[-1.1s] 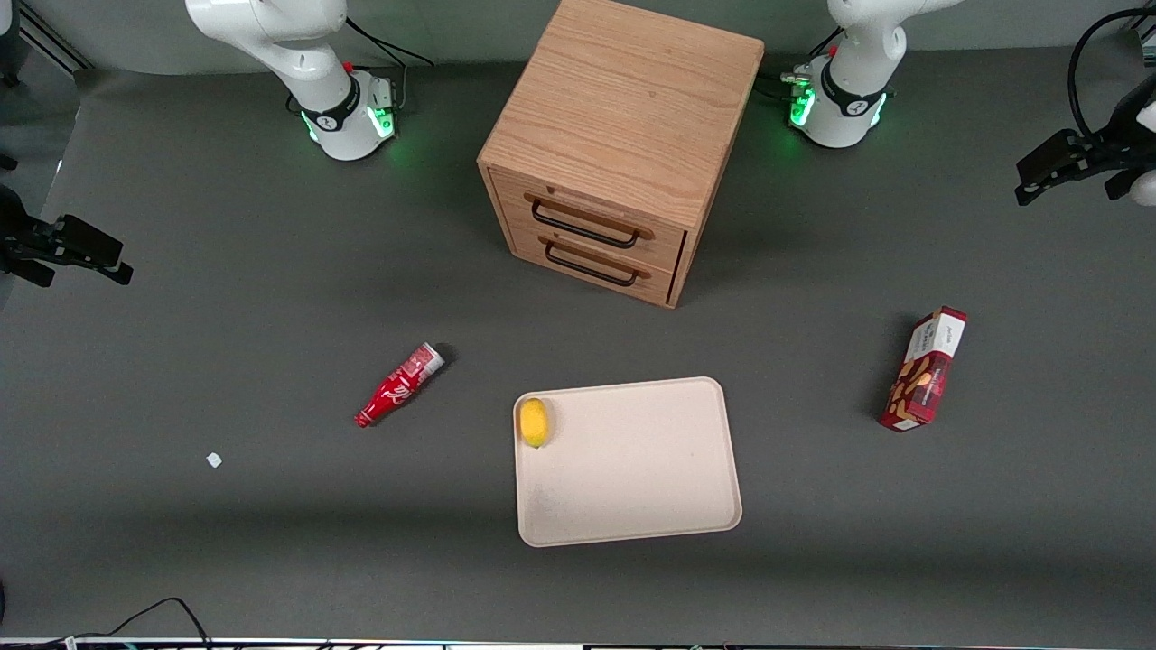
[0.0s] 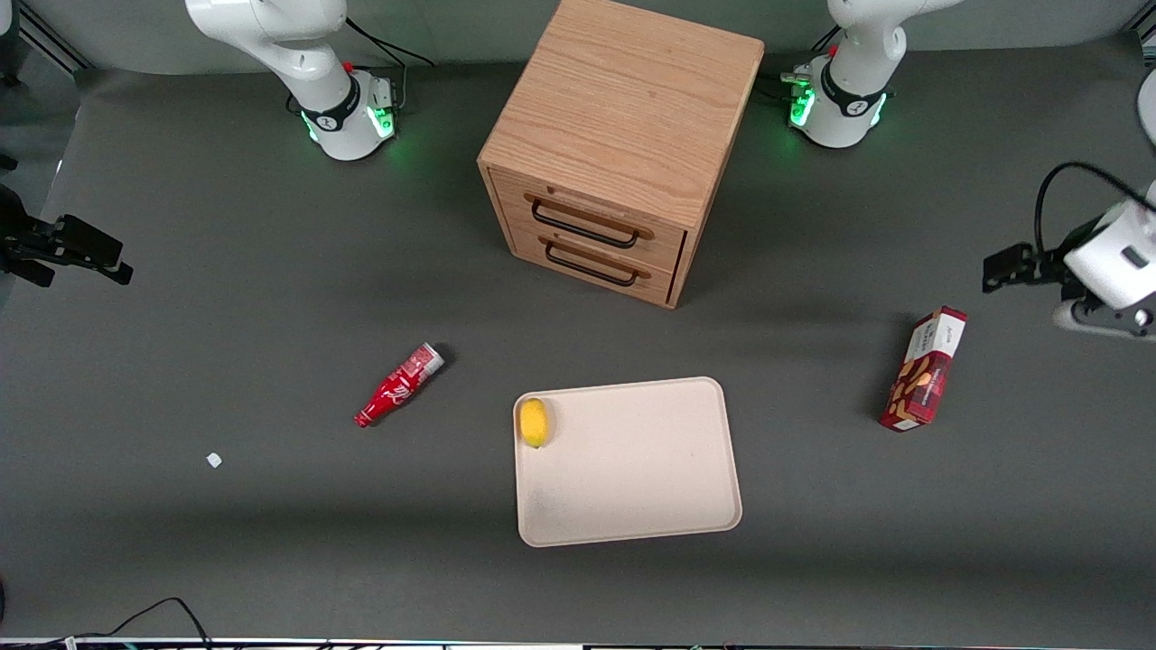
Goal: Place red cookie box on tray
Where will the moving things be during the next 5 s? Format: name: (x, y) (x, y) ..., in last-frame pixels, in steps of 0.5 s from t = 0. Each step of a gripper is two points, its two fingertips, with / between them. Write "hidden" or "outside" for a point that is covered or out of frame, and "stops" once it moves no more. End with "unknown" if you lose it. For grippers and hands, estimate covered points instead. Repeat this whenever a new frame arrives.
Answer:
red cookie box: (923, 368) (923, 368) (923, 368) (923, 368) (923, 368) (935, 367) (953, 364) (899, 369) (794, 397) (717, 434) (722, 441)
gripper: (986, 290)/(1059, 299) (940, 338)/(1002, 351) (913, 354)/(968, 369) (904, 365)/(956, 380) (907, 365)/(940, 375) (923, 371)/(933, 374) (964, 368)/(974, 371) (911, 364)/(922, 365) (757, 415)/(767, 415) (710, 439)/(719, 438) (717, 446)/(725, 445)

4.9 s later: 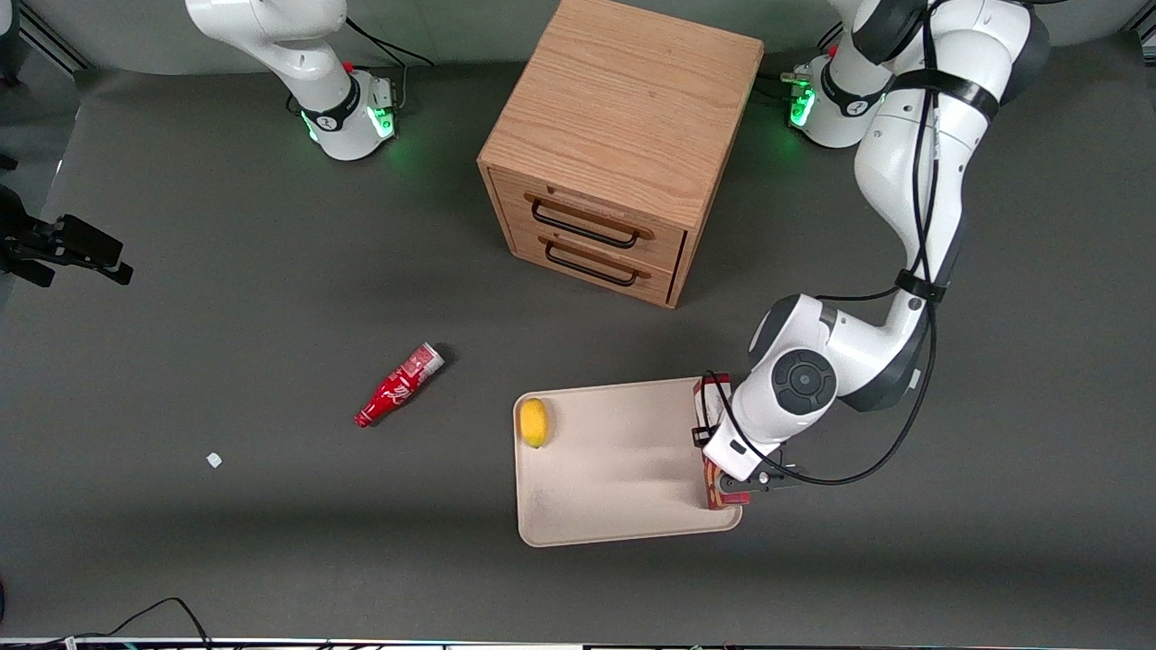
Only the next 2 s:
gripper: (717, 445)/(725, 444) (710, 449)/(726, 447) (698, 463)/(750, 457) (753, 438)/(811, 429) (891, 322)/(958, 315)

